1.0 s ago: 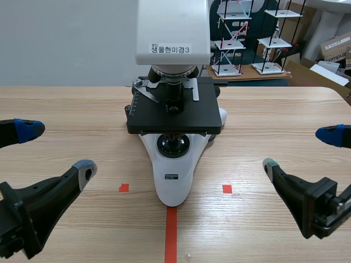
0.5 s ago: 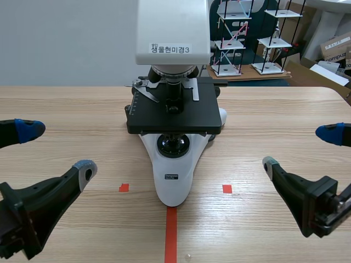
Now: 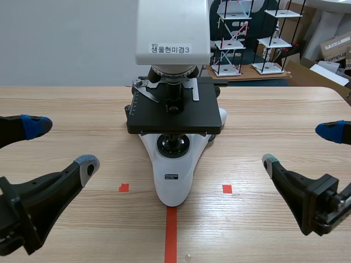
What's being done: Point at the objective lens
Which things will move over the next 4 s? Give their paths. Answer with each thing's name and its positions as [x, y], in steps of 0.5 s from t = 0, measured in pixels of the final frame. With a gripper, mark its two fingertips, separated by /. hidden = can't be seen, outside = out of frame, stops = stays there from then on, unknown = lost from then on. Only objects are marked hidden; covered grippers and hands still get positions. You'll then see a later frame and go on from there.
robot's left gripper: [50, 129]/[88, 158] [94, 137]/[97, 139] [132, 115]/[132, 115] [148, 116]/[148, 116] [148, 103]/[148, 103] stops

